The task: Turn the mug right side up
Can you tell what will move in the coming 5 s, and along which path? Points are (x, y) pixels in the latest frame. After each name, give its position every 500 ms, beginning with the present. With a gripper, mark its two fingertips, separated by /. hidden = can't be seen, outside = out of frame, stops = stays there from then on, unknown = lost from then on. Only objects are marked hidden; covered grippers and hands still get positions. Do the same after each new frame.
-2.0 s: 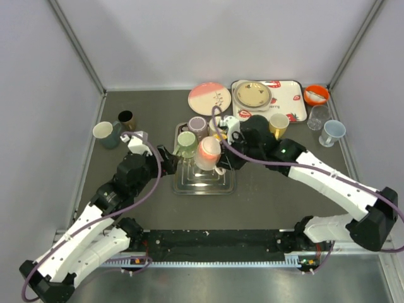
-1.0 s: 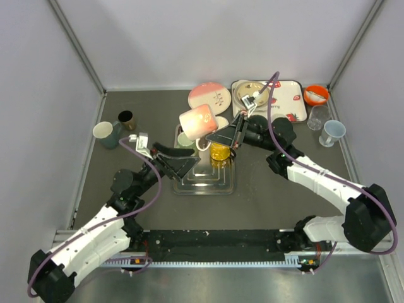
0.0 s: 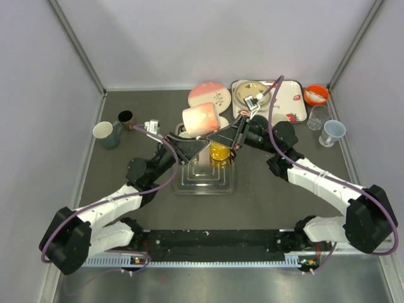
pink mug: (201, 121) (201, 122) (180, 127) (153, 132) (150, 125) (146, 118) stops
robot's left gripper: (208, 139)/(208, 140) (209, 140)/(208, 140) (188, 143)/(189, 144) (151, 150)/(154, 149) (150, 140)/(152, 139) (145, 132)/(148, 132) (148, 130)/(151, 129) (141, 125)/(158, 120) (161, 136)/(180, 133) (155, 147)/(173, 145) (155, 150)/(173, 148)
robot's right gripper: (206, 137)/(206, 137) (207, 137)/(207, 137) (209, 154)/(212, 151) (223, 154)/(232, 151) (228, 154)/(237, 151) (230, 155)/(239, 151) (230, 155)/(239, 152) (229, 155)/(243, 151) (227, 160)/(241, 153) (222, 154)/(233, 145) (221, 156)/(231, 147)

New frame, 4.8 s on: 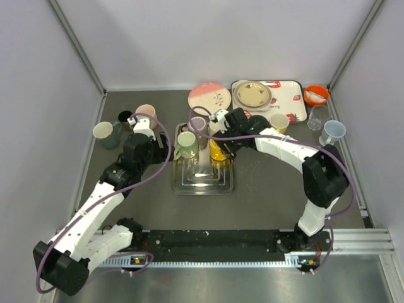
yellow mug with black handle: (220, 147) (217, 150) (215, 151) (214, 150) (214, 149) (216, 143) (216, 134) (208, 128) (201, 127) (203, 125) (206, 123)
robot's left gripper: (155, 149)/(173, 147) (155, 150)/(174, 148) (157, 151)/(174, 150) (157, 152)/(175, 150) (157, 152)/(175, 151) (157, 152)/(175, 151) (167, 151)/(182, 151) (189, 151)/(195, 155) (194, 145)/(196, 150) (204, 143)/(204, 143) (206, 141)/(206, 141)
robot's right gripper: (223, 152)/(233, 143) (216, 160)/(225, 153) (217, 158)/(226, 151) (218, 159)/(225, 155) (220, 159)/(222, 158) (224, 158)/(225, 158) (223, 151)/(224, 151) (206, 139)/(206, 139) (205, 144)/(205, 144) (206, 144)/(206, 144) (208, 142)/(208, 141)

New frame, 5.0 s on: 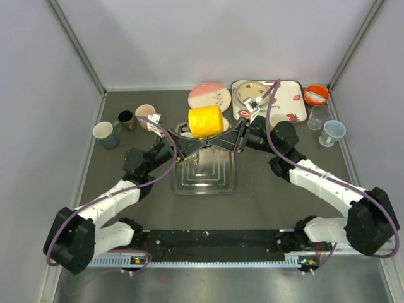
yellow mug with black handle: (206, 122) (195, 125) (175, 131) (148, 140) (134, 144) (133, 140) stops
robot's left gripper: (206, 141)/(206, 141) (201, 143)/(201, 143) (159, 141)/(161, 141) (138, 161)/(141, 161) (133, 155)/(136, 155) (130, 151)/(139, 149) (145, 138)/(160, 135) (166, 151)/(179, 150) (164, 151)/(176, 150) stops
robot's right gripper: (208, 142)/(208, 141) (208, 154)/(209, 151) (218, 155)/(225, 153) (228, 160)/(237, 158) (229, 164)/(237, 161) (229, 164)/(237, 162) (229, 165)/(240, 163) (227, 144)/(237, 140) (227, 139)/(236, 133) (226, 140)/(234, 134) (224, 137)/(231, 132)

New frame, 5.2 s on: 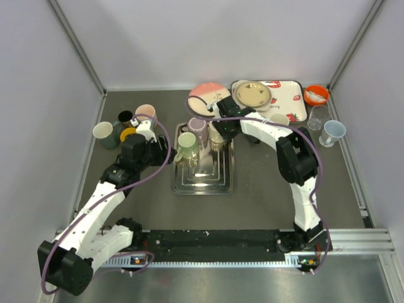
cream mug with black handle: (219, 129) (219, 131) (214, 130) (209, 128) (208, 127) (211, 130) (216, 127) (217, 128) (215, 133) (209, 137) (189, 138)
robot's left gripper: (164, 152)/(176, 151) (165, 153)/(176, 152) (166, 153)/(177, 152) (187, 160)/(194, 160) (200, 155)/(203, 157) (207, 148)/(209, 149) (212, 144)/(212, 144) (212, 145)/(212, 145) (210, 149)/(210, 149) (205, 152)/(206, 153) (187, 154)/(188, 155)
robot's right gripper: (225, 139)/(229, 136) (226, 140)/(227, 139) (225, 139)/(226, 139) (212, 142)/(213, 141) (209, 144)/(209, 143) (212, 148)/(212, 148) (214, 144)/(214, 144) (214, 146)/(215, 146) (214, 152)/(214, 152) (213, 157)/(214, 156) (214, 162)/(215, 160)

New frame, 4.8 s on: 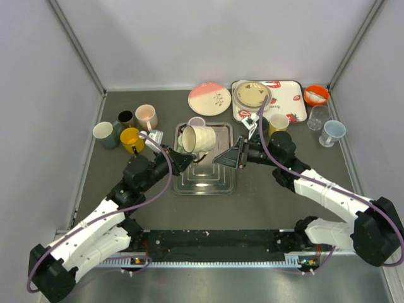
cream mug with black handle: (199, 140) (168, 136) (141, 154) (124, 169) (117, 165) stops
robot's left gripper: (193, 155)/(195, 155) (165, 150)/(167, 150) (140, 164)/(142, 164) (125, 177)/(127, 176) (119, 172)/(121, 171) (112, 172)/(124, 162) (162, 155)/(181, 155) (168, 153)/(184, 159) (178, 151)/(186, 154) (184, 154)/(186, 155) (179, 158)/(182, 159)
robot's right gripper: (213, 160)/(214, 159) (216, 165)/(217, 163) (221, 167)/(223, 165) (221, 167)/(223, 165) (221, 167)/(224, 166) (222, 168)/(224, 167) (223, 169)/(225, 167) stops

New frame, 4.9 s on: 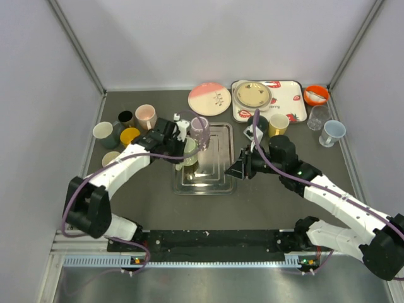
light green mug: (188, 153) (193, 143) (211, 137) (222, 138) (226, 136) (231, 130) (275, 121) (306, 139) (299, 135) (296, 132) (298, 131)
robot's left gripper: (180, 159)/(182, 160) (188, 154)/(190, 155) (208, 150)/(209, 150) (220, 156)/(221, 157) (225, 151)/(225, 152) (219, 154)/(223, 159) (185, 143)/(198, 145) (168, 155)/(181, 152) (166, 158)/(178, 156) (169, 160)/(182, 158) (173, 148)/(191, 148)
robot's right gripper: (224, 171)/(227, 170) (224, 172)/(228, 169) (223, 168)/(224, 166) (221, 164)/(220, 164) (223, 155)/(222, 155) (225, 156)/(225, 156) (281, 137)/(282, 138) (298, 155)/(299, 155) (294, 148)/(295, 149) (290, 143)/(297, 146) (280, 149)/(291, 153)

